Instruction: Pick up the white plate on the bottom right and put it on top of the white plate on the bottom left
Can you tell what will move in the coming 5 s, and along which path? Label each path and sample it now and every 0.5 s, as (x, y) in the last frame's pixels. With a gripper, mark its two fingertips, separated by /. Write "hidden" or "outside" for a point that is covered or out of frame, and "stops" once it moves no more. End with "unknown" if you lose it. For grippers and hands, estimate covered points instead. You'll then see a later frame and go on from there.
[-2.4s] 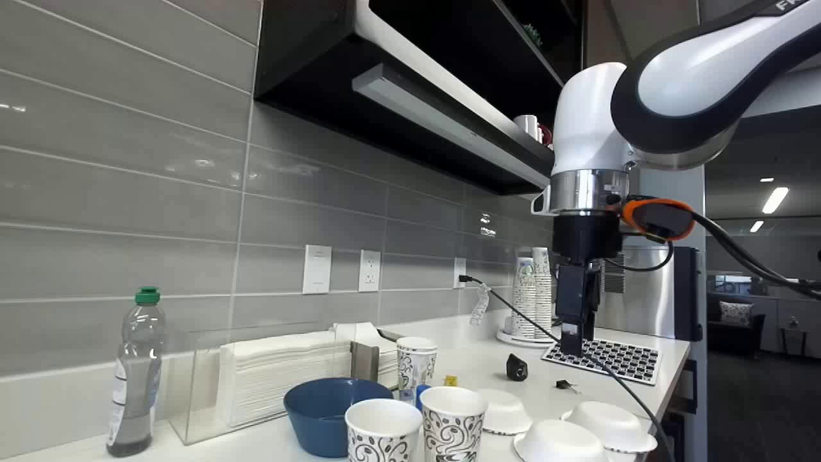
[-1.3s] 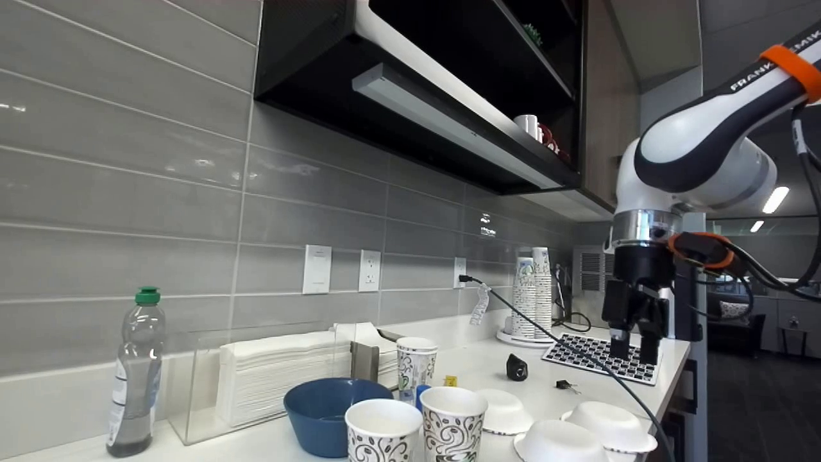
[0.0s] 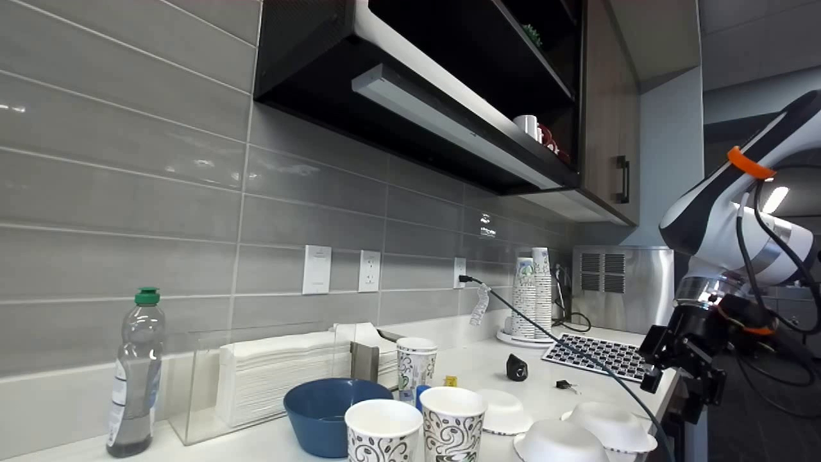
white paper bowl: (609, 427) (609, 427) (609, 427) (607, 426) (604, 424) (603, 424) (604, 424) (606, 424) (604, 421) (596, 411) (589, 400)
gripper: (689, 421)/(650, 394) (684, 433)/(649, 402) (685, 452)/(655, 419) (673, 458)/(647, 425) (659, 444)/(648, 428) (666, 453)/(647, 426) (658, 450)/(651, 439) (656, 445)/(656, 444) (661, 433)/(660, 433) (661, 416)/(660, 415) (641, 412)/(641, 412)

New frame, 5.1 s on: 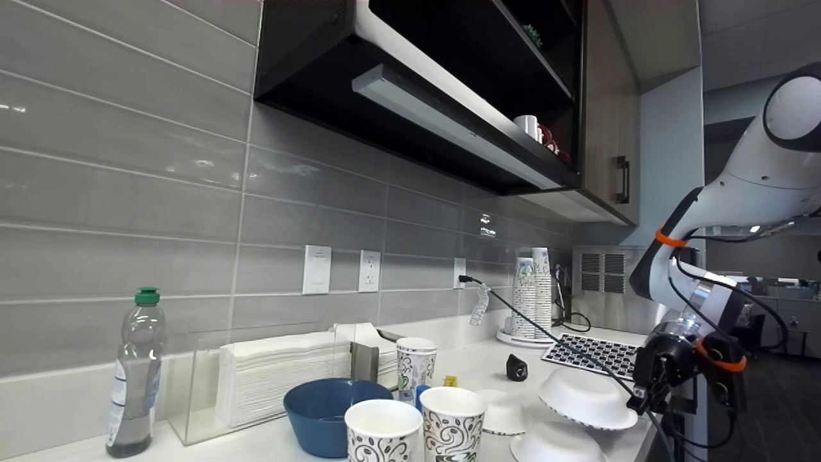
white paper bowl: (588, 399) (576, 413) (575, 430) (578, 435) (573, 441) (568, 444) (568, 444) (568, 444) (567, 443) (563, 441) (556, 434)
gripper: (638, 413)/(638, 413) (630, 425)/(629, 425) (631, 443)/(631, 442) (638, 449)/(638, 448) (640, 456)/(636, 446) (644, 460)/(630, 422) outside/(627, 414) outside/(626, 443) outside (628, 460)/(628, 460) (615, 444)/(615, 443)

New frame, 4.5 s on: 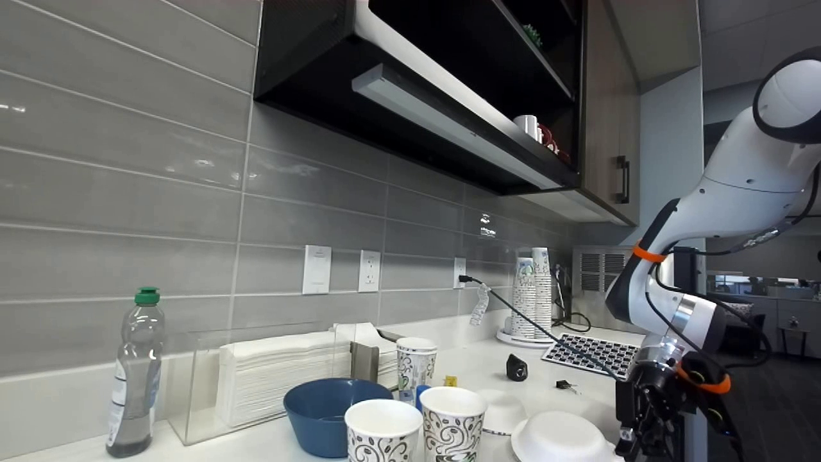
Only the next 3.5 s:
gripper: (629, 461)/(629, 461) (615, 444)/(615, 443) (620, 452)/(619, 451) (624, 457)/(618, 446) (631, 441)/(611, 403) (630, 411)/(606, 366) (623, 383)/(599, 345) (618, 370)/(592, 336)

